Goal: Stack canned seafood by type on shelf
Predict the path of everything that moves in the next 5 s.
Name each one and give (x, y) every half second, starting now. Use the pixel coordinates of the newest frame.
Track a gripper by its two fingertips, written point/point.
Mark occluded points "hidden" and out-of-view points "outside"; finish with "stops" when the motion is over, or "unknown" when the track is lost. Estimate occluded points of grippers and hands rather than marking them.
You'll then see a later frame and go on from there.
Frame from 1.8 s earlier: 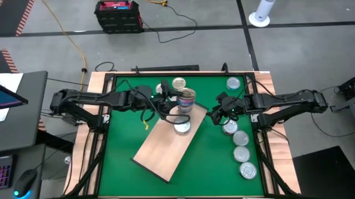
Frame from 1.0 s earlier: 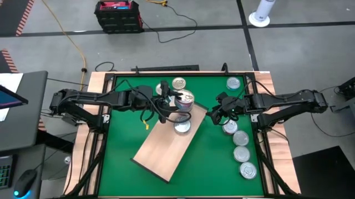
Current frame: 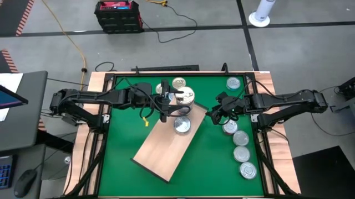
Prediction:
gold pull-tab can: (163, 90) (163, 90) (163, 90) (163, 90) (163, 90) (163, 90) (163, 90) (160, 91) (151, 94) stops
robot's left gripper: (184, 93)/(183, 107) (178, 83)/(180, 97) (169, 75)/(172, 87) (159, 79)/(164, 86) (152, 84)/(159, 86) (151, 87)/(156, 88) (151, 86)/(157, 87) (149, 89)/(154, 93) (137, 94)/(142, 99) (144, 86)/(145, 93) (152, 83)/(151, 90)

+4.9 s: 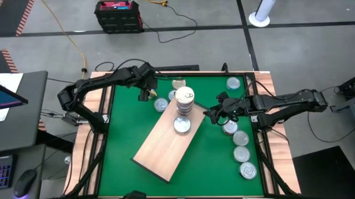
gold pull-tab can: (150, 92) (151, 93) (151, 93) (151, 95) (151, 96) (150, 97) (149, 95) (156, 84) (166, 76) (175, 74) (180, 84)
robot's left gripper: (152, 83)/(151, 91) (152, 82)/(151, 90) (157, 85)/(155, 95) (156, 88)/(153, 98) (156, 93)/(153, 103) (151, 93)/(147, 100) (148, 96)/(146, 101) (152, 80)/(153, 85) (164, 67)/(165, 70) (174, 77)/(174, 76) (177, 87)/(179, 87)
robot's right gripper: (204, 113)/(210, 109) (204, 113)/(210, 108) (204, 113)/(210, 109) (206, 116)/(211, 111) (205, 114)/(211, 110) (205, 113)/(210, 108) (205, 113)/(210, 108) (205, 113)/(210, 108) (209, 109)/(214, 104) stops

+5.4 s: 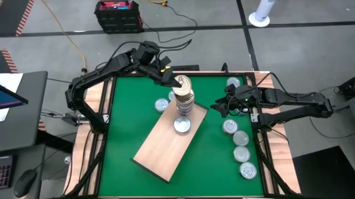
gold pull-tab can: (181, 86) (184, 91) stops
silver can with green label: (161, 105) (161, 105) (161, 105) (161, 105) (161, 105) (161, 105) (161, 105) (161, 105) (161, 105) (155, 105) (151, 105)
robot's left gripper: (178, 88)/(181, 88) (179, 92)/(182, 92) (179, 90)/(183, 91) (181, 85)/(184, 90) (181, 80)/(184, 86) (162, 75)/(166, 80) (147, 94)/(154, 96) (149, 101)/(155, 103) (152, 102)/(156, 104) (145, 106)/(147, 107) (138, 104)/(139, 104)

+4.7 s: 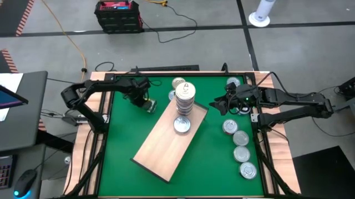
silver can with green label: (150, 106) (151, 104) (152, 104) (152, 103) (152, 103) (157, 107) (170, 117) (177, 121) (181, 123) stops
robot's left gripper: (141, 105)/(142, 106) (143, 101)/(145, 102) (145, 99)/(154, 104) (149, 99)/(155, 103) (154, 101)/(156, 104) (151, 104)/(151, 110) (167, 117)/(166, 123) (181, 120)/(180, 125) (182, 121)/(179, 129) (183, 120)/(181, 132) (171, 114)/(172, 125)
robot's right gripper: (209, 104)/(214, 100) (209, 104)/(214, 100) (209, 104)/(214, 99) (209, 104)/(214, 100) (210, 105)/(214, 100) (211, 100)/(216, 96) (210, 103)/(215, 99) (210, 109)/(214, 104) (210, 112)/(214, 107) (210, 112)/(214, 107) (224, 113)/(231, 109)

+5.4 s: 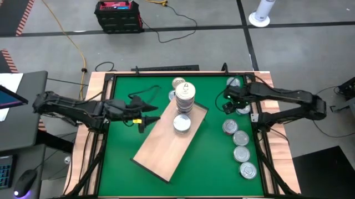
silver can with blue label: (243, 108) (243, 108) (243, 108) (237, 110) (233, 110) (232, 111) (228, 115) (227, 117) stops
silver can with red label: (230, 127) (230, 127) (230, 127) (230, 127) (230, 127) (230, 127) (230, 128) (231, 131) (231, 133) stops
silver can: (241, 138) (241, 138) (241, 138) (241, 138) (241, 138) (241, 138) (242, 138) (244, 139) (245, 139) (245, 140) (248, 140)
robot's left gripper: (158, 107)/(161, 116) (151, 96)/(155, 101) stops
robot's right gripper: (230, 109)/(239, 105) (230, 113)/(238, 107) (233, 116)/(241, 112) (223, 120)/(231, 115) (221, 118)/(228, 112) (223, 117)/(230, 111) (221, 124)/(227, 117) (222, 130)/(227, 122) (228, 131)/(233, 122) (226, 142)/(229, 133) (230, 140)/(235, 132)

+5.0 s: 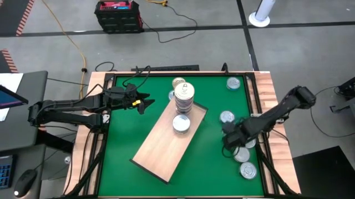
silver can with red label: (231, 135) (232, 135) (230, 137) (224, 142) (224, 143) (220, 144) (208, 150) (208, 150) (209, 150) (215, 146) (213, 143)
robot's right gripper: (230, 140)/(235, 132) (234, 132)/(241, 128) (230, 139)/(233, 136) (222, 150)/(223, 146) (230, 144)/(232, 140) (220, 150)/(222, 146) (215, 147)/(217, 143) (214, 147)/(216, 144) (217, 146)/(218, 144) (222, 137)/(223, 136) (222, 133)/(224, 130)

